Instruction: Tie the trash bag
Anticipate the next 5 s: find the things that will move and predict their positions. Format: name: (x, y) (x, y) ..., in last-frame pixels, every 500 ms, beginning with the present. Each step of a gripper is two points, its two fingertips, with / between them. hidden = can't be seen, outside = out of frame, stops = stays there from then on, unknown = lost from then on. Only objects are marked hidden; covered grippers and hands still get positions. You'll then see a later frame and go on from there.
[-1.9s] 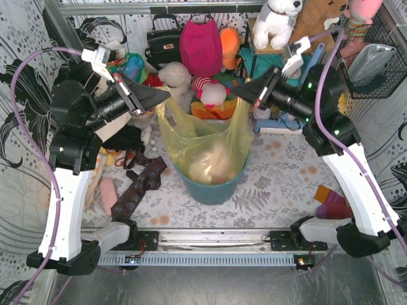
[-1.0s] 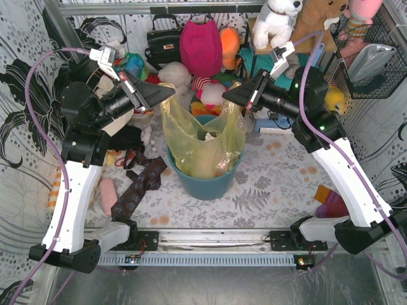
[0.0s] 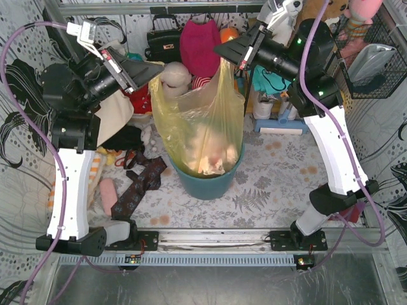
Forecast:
yellow plastic trash bag: (199, 124) (198, 135) (196, 134) (196, 135) (197, 135) (197, 135) (197, 135) (197, 136) (198, 137) stops
teal trash bin: (206, 158) (205, 156) (199, 156) stops
robot's left gripper: (161, 65)/(161, 65) (167, 96)/(167, 96) (160, 82)/(160, 82) (165, 90)/(165, 90) (161, 86)/(161, 86) (160, 89)/(161, 90) (154, 90)/(158, 92) (153, 90)/(157, 93) (152, 90)/(157, 94) (153, 99)/(162, 120) (161, 105)/(166, 132)
robot's right gripper: (216, 48)/(216, 48) (213, 98)/(213, 98) (220, 76)/(220, 76) (220, 92)/(222, 93) (234, 88)/(245, 85) (232, 88)/(242, 75) (176, 113)/(185, 87) (158, 115)/(166, 86) (153, 100)/(154, 98) (155, 100)/(155, 100) (158, 100)/(158, 100)

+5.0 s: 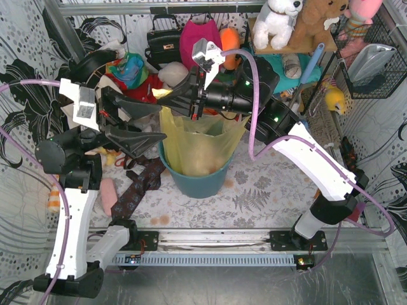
robot's left gripper: (161, 104)/(166, 132) (157, 99)/(166, 123) (156, 94)/(165, 119) (169, 102)/(170, 121) (182, 128)/(181, 130) (183, 134)/(183, 134) (186, 139)/(186, 139) stops
robot's right gripper: (158, 100)/(158, 100) (158, 101)/(158, 101) (157, 104)/(157, 104) (157, 107)/(157, 107) (155, 109)/(155, 109) (154, 109)/(154, 109) (154, 107)/(154, 107) (157, 108)/(157, 108) (162, 103)/(162, 103) (179, 102)/(187, 85) (235, 115)/(255, 85)

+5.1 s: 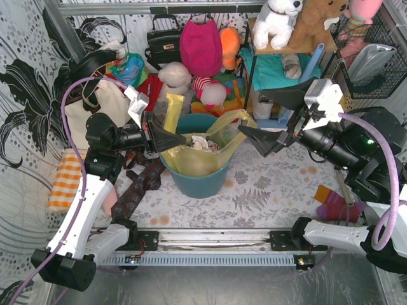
yellow plastic trash bag: (203, 143) (203, 143) (204, 143) (204, 144) (204, 145) (204, 146) (202, 146) (199, 145) (195, 145) stops
robot's left gripper: (187, 140)/(187, 140) (187, 140)/(187, 140) (187, 140)/(187, 140) (186, 140)/(186, 140) (186, 141)/(186, 141) (186, 141)/(186, 141) (186, 142)/(186, 142) (185, 141)/(185, 141) (185, 146)/(185, 146) (185, 149)/(185, 149) (187, 151)/(187, 151)
robot's right gripper: (238, 125)/(258, 93) (232, 104)/(250, 79) (258, 99)/(266, 77) (265, 118)/(262, 94) (254, 136)/(245, 110) (258, 145)/(249, 112) (245, 143)/(237, 123) (236, 123)/(236, 123) (199, 124)/(199, 124) (173, 132)/(174, 131) (172, 136)/(175, 124)

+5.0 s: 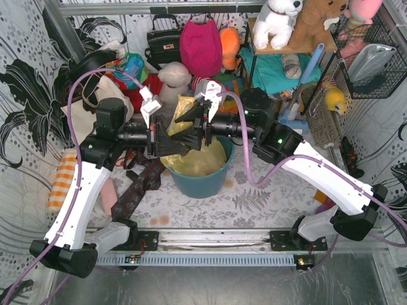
yellow plastic trash bag: (193, 145) (196, 142) (200, 141) (200, 141) (200, 140) (199, 140) (198, 139) (198, 139) (198, 139) (197, 141) (193, 144)
robot's left gripper: (187, 151)/(187, 151) (187, 152)/(187, 152) (188, 151)/(188, 151) (188, 150)/(188, 150) (188, 149)/(188, 149) (177, 125)/(186, 141) (165, 89)/(179, 111) (212, 99)/(229, 123) (225, 95)/(240, 117) (221, 115)/(221, 115) (198, 120)/(198, 120)
robot's right gripper: (172, 136)/(175, 123) (188, 106)/(195, 86) (198, 91)/(203, 84) (195, 100)/(194, 92) (183, 101)/(183, 101) (184, 100)/(184, 100) (184, 97)/(184, 97) (184, 98)/(184, 98) (187, 99)/(187, 99) (190, 99)/(190, 99) (193, 102)/(193, 102)

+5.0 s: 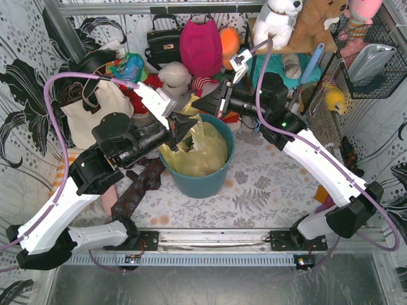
robot's left gripper: (197, 120)/(197, 120) (198, 112)/(198, 112) (192, 110)/(192, 110) (183, 119)/(183, 119) (181, 121)/(181, 121) (184, 121)/(184, 121) (184, 121)/(184, 121) (185, 120)/(185, 120) stops
robot's right gripper: (193, 103)/(193, 103) (196, 106)/(196, 106) (199, 107)/(199, 107) (201, 105)/(201, 105) (201, 106)/(201, 106) (196, 113)/(196, 113) (191, 130)/(191, 130) (189, 141)/(189, 141) (186, 142)/(186, 142) (186, 138)/(186, 138) (183, 132)/(183, 132)

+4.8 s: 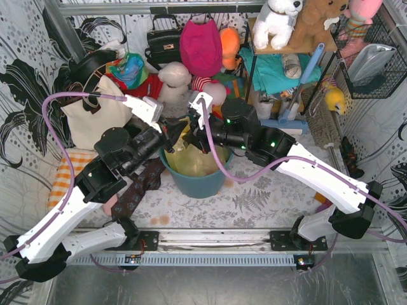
robot's left gripper: (187, 121)/(187, 121) (188, 123)/(188, 123) (188, 123)/(188, 123) (188, 124)/(188, 124) (182, 131)/(182, 131) (179, 139)/(180, 139) (158, 140)/(171, 146) (156, 128)/(174, 135) (153, 123)/(169, 130) (177, 143)/(178, 145) (180, 154)/(181, 156)
robot's right gripper: (183, 137)/(183, 137) (183, 132)/(183, 132) (183, 133)/(183, 133) (177, 129)/(177, 129) (179, 122)/(179, 122) (176, 125)/(176, 125) stops

